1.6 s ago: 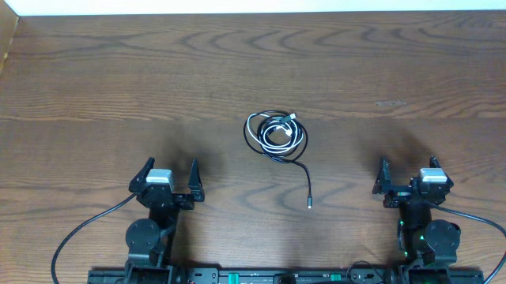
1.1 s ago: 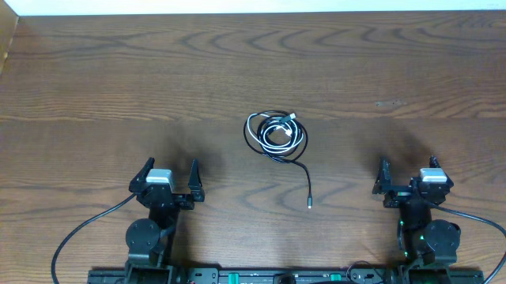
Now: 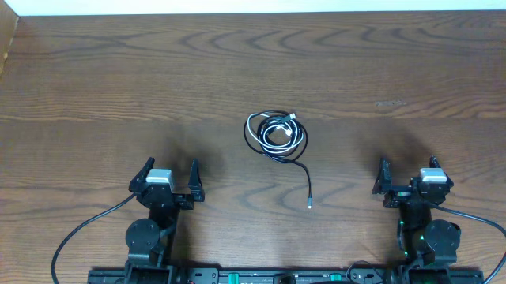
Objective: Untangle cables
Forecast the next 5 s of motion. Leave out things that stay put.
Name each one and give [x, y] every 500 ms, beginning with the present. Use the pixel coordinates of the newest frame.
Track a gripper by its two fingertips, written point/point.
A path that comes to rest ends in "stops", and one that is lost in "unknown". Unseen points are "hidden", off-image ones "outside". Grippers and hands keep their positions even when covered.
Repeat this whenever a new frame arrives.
robot's left gripper: [155, 159]/[196, 162] [155, 159]/[196, 162] [155, 159]/[196, 162] [155, 159]/[196, 162] [155, 159]/[196, 162] [158, 154]/[199, 159] [162, 143]/[206, 157] [185, 109]/[224, 119] [211, 113]/[242, 109] [218, 137]/[247, 124] [215, 140]/[247, 130]
robot's right gripper: [383, 158]/[428, 158] [383, 158]/[428, 158] [383, 158]/[428, 158] [383, 158]/[428, 158] [369, 159]/[409, 153] [403, 155]/[429, 144] [407, 137]/[456, 138] [347, 116]/[380, 104] [315, 116]/[334, 120] [285, 134]/[305, 143] [289, 139]/[302, 145]

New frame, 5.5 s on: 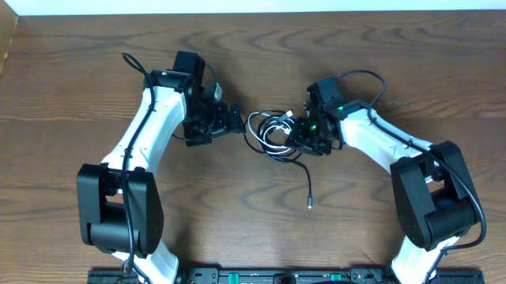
white cable: [276, 133] [275, 133] [273, 133] [271, 133] [273, 129] [274, 129] [274, 129] [274, 129] [275, 125] [277, 113] [282, 107]
robot's right gripper: [286, 144]/[297, 148] [290, 144]/[296, 147] [293, 145]/[293, 145] [289, 132]/[289, 132] [288, 117]/[288, 117] [295, 86]/[307, 94] [269, 112]/[302, 115] [273, 120]/[295, 104] [276, 112]/[283, 107] [278, 95]/[278, 95] [292, 51]/[292, 51]

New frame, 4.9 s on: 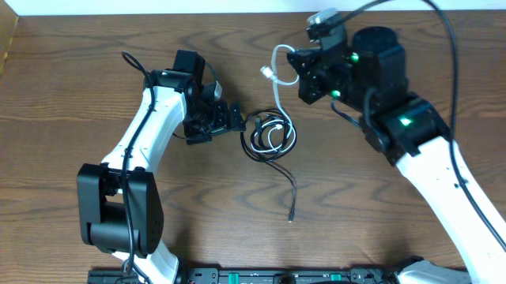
white cable: [279, 103] [295, 121] [306, 132] [298, 120] [291, 123] stops
robot's right gripper: [289, 54]/[289, 54] [323, 19]/[323, 19] [484, 5]/[484, 5] [365, 56]/[398, 61] [296, 84]/[322, 85] [279, 96]/[301, 96] [285, 111]/[295, 110] [290, 101]/[290, 101] [313, 49]/[313, 49] [295, 99]/[311, 97] [294, 114]/[307, 111]

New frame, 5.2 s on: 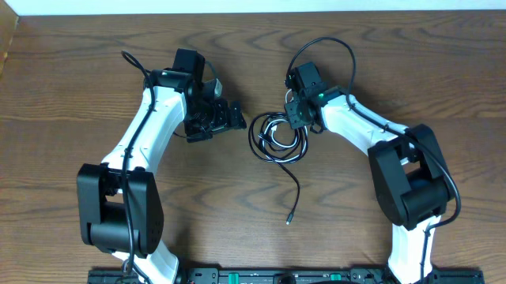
black cable: [279, 145] [279, 139] [283, 123] [288, 118] [294, 124] stops
white cable: [293, 125] [292, 127] [293, 106] [299, 104] [307, 119] [307, 117] [307, 117] [307, 117] [306, 119] [304, 122] [306, 123]
robot's right gripper: [292, 114]/[305, 110] [302, 112]/[302, 112] [302, 71]/[302, 71] [284, 61]/[284, 61] [296, 73]/[303, 73] [315, 112]/[328, 112] [316, 112]/[324, 112] [312, 114]/[324, 111] [311, 118]/[323, 115] [314, 119]/[314, 119] [308, 94]/[308, 94]

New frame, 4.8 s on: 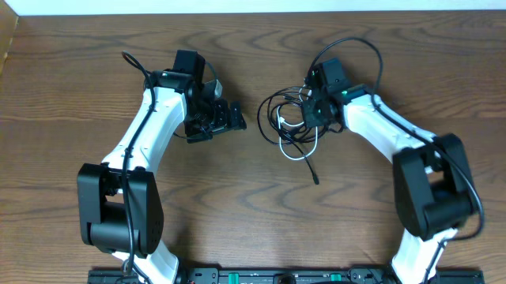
robot's right gripper: [311, 113]/[311, 113] [312, 56]/[312, 56] [328, 83]/[346, 83] [325, 118]/[337, 118] [325, 127]/[330, 126] [325, 122]/[325, 122] [312, 94]/[312, 94] [297, 75]/[297, 75] [315, 113]/[331, 113] [305, 139]/[323, 136] [299, 122]/[299, 122]

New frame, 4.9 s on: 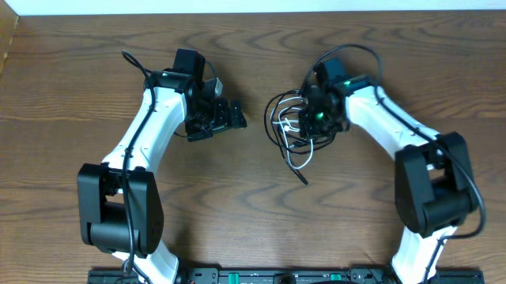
white cable: [293, 128] [305, 93] [309, 69] [303, 68] [317, 72] [289, 79] [280, 84] [279, 87] [281, 101] [241, 87] [208, 55]
robot's left gripper: [214, 133]/[246, 124] [214, 133]/[246, 124] [214, 133]/[246, 124] [213, 137]/[245, 128] [233, 107]/[257, 117] [244, 79]/[266, 101] [267, 81]/[283, 104] [275, 91]/[280, 99] [278, 91]/[278, 92] [230, 36]/[231, 36] outside
robot's right gripper: [301, 134]/[301, 134] [308, 52]/[308, 52] outside outside [315, 6]/[315, 6] [278, 30]/[278, 30] [266, 35]/[266, 35] [266, 36]/[266, 36] [266, 37]/[270, 40] [311, 52]/[341, 70] [331, 71]/[366, 90]

